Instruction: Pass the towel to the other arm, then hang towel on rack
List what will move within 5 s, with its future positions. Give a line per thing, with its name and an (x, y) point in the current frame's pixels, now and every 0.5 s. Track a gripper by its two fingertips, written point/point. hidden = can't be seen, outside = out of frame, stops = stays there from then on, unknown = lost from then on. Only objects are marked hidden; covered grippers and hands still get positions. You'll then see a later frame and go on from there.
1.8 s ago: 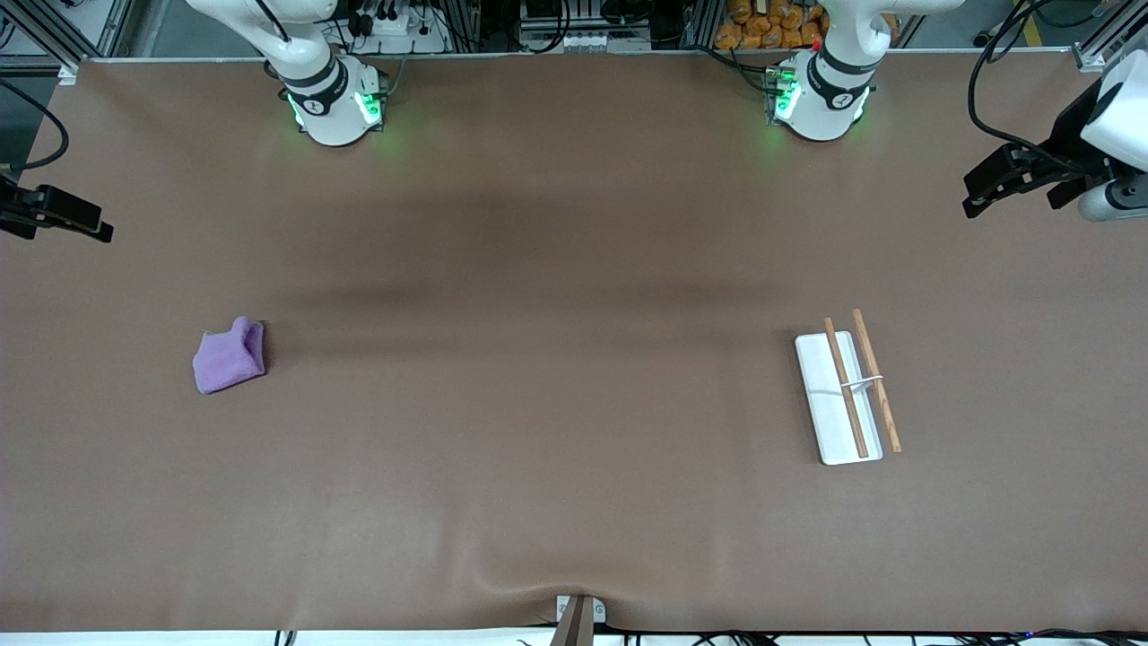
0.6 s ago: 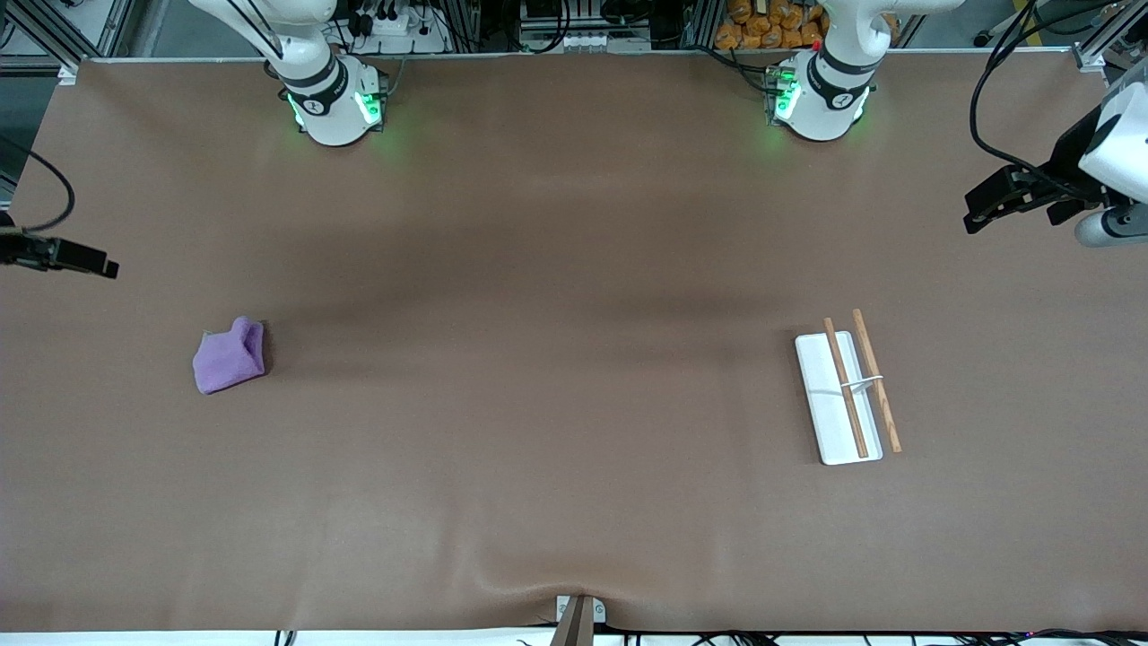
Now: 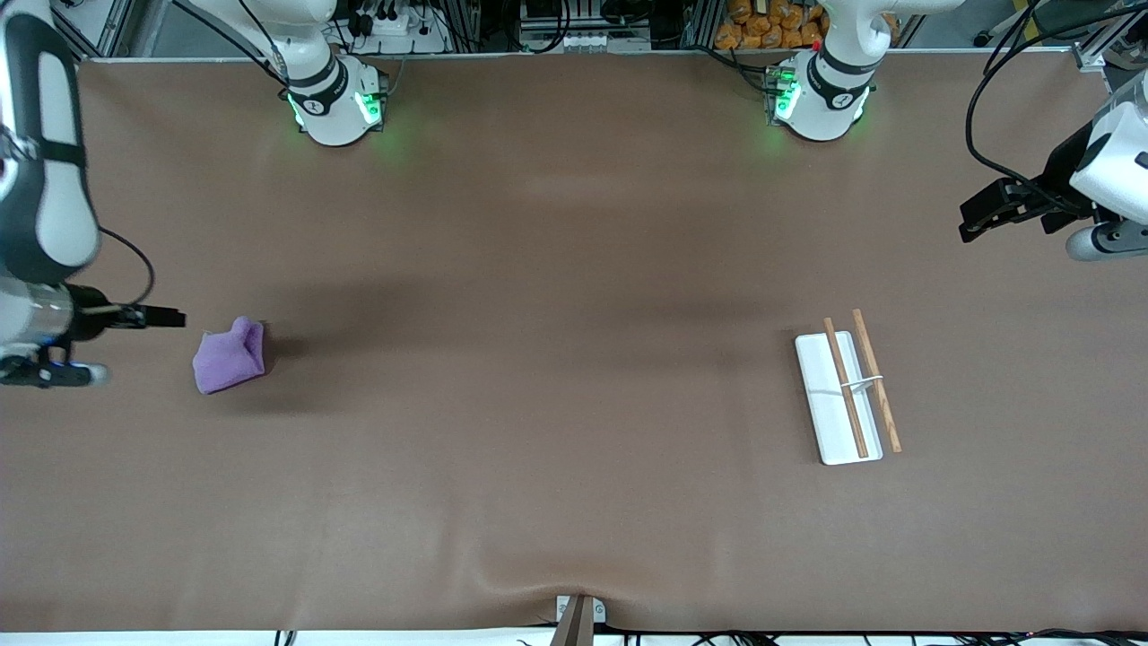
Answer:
purple towel: (230, 355) (230, 355) (230, 355) (230, 355) (230, 355) (232, 355) (237, 353) (258, 349) (339, 358) (420, 345) (494, 335)
robot's left gripper: (966, 236)/(1040, 227) (966, 236)/(1041, 228) (959, 235)/(1034, 228) (947, 235)/(1022, 229) (916, 223)/(991, 221) (917, 198)/(991, 190) (951, 187)/(1030, 173) (949, 187)/(1028, 175) (905, 265)/(973, 255) (839, 321)/(884, 299) (742, 336)/(776, 295)
robot's right gripper: (130, 320)/(183, 320) (196, 337)/(247, 327) (214, 357)/(260, 338) (219, 362)/(264, 339) (223, 357)/(254, 342) (230, 348)/(231, 347) (205, 344)/(206, 343) (222, 333)/(223, 332) (308, 332)/(309, 332) (381, 319)/(382, 318) (477, 300)/(478, 299)

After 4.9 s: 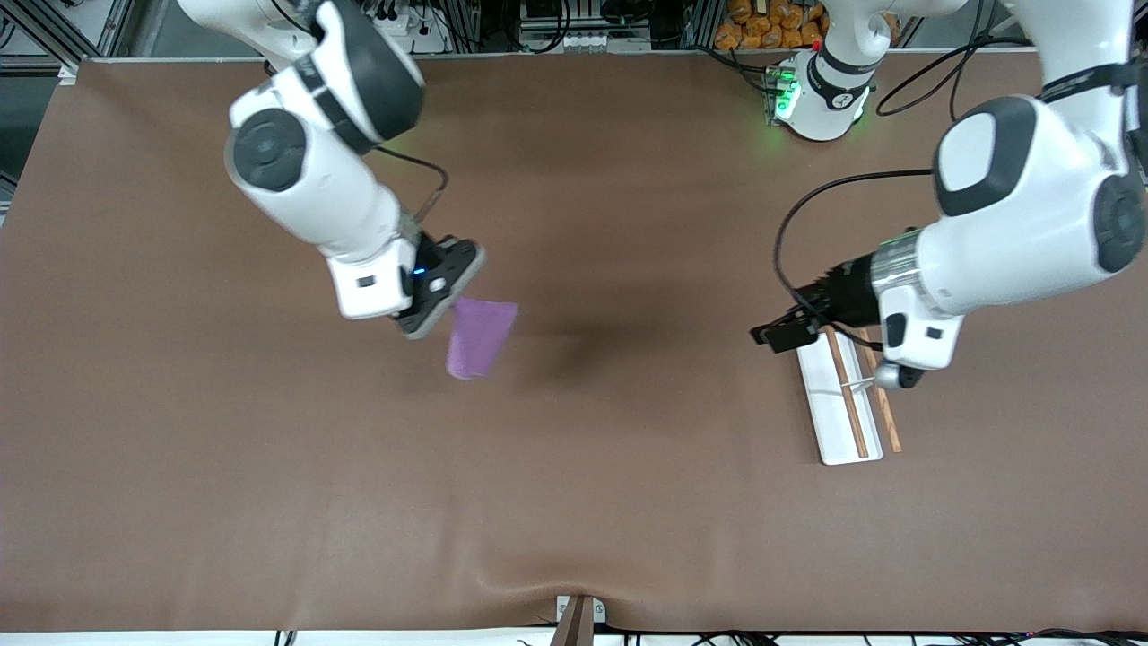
purple towel: (481, 336) (531, 332) (574, 328) (603, 323) (604, 325) (605, 325) (604, 321) (599, 321) (663, 341) (737, 343) (782, 353)
robot's left gripper: (760, 335)/(797, 299) (706, 328)/(730, 276) (658, 332)/(666, 274) (647, 326)/(651, 270) (650, 338)/(652, 283) (645, 341)/(646, 297) (638, 337)/(639, 301) (639, 330)/(639, 329) (716, 358)/(716, 356) (794, 358)/(794, 357) (819, 360)/(821, 360)
robot's right gripper: (450, 304)/(451, 303) (515, 302)/(516, 301) (576, 293)/(577, 292) (592, 294)/(593, 293) (593, 294)/(594, 293) (593, 294)/(594, 293) (595, 292)/(596, 291) (595, 292)/(596, 291) (595, 295)/(599, 291) (549, 315)/(585, 278) (414, 340)/(468, 302)

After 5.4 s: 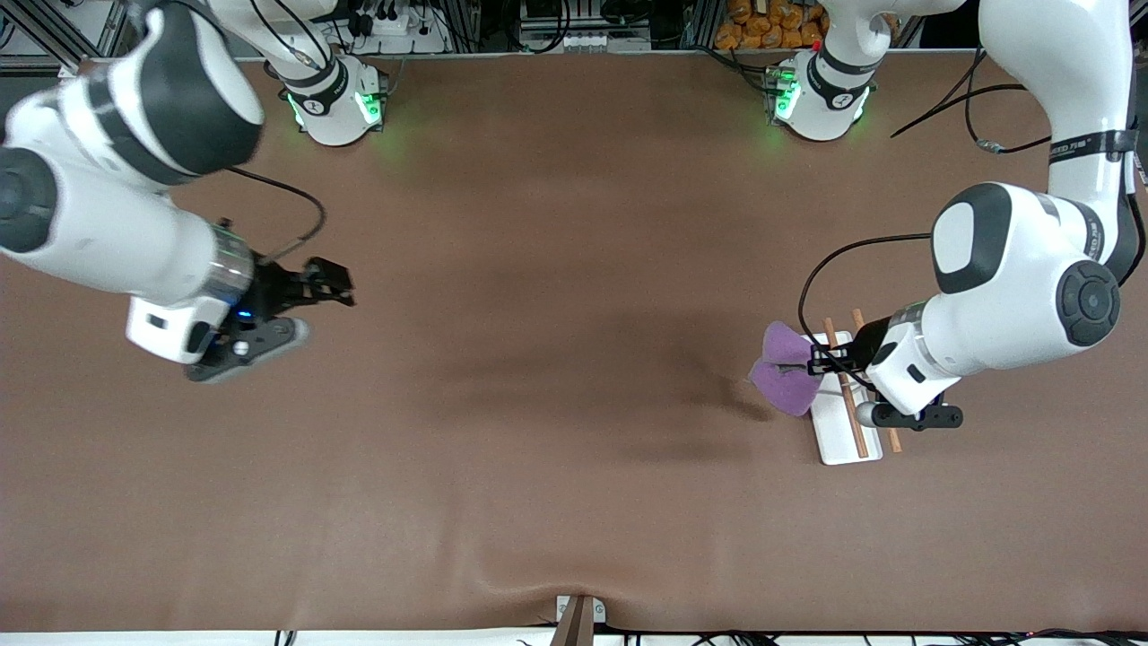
purple towel: (786, 370) (825, 386) (861, 386) (868, 386) (857, 389) stops
robot's left gripper: (812, 368)/(813, 368) (865, 381)/(866, 382) (907, 372)/(908, 373) (921, 367)/(928, 371) (911, 357)/(948, 379) (917, 346)/(959, 367) (930, 321)/(985, 329) (960, 298)/(1022, 292) (967, 267)/(1035, 263) (969, 236)/(1040, 230) (975, 224)/(1047, 218)
robot's right gripper: (293, 328)/(352, 301) (120, 271)/(187, 261) (65, 220)/(132, 219) (45, 191)/(117, 198) (35, 205)/(110, 211) (37, 207)/(112, 212) (40, 207)/(115, 212) (48, 209)/(123, 214) stops

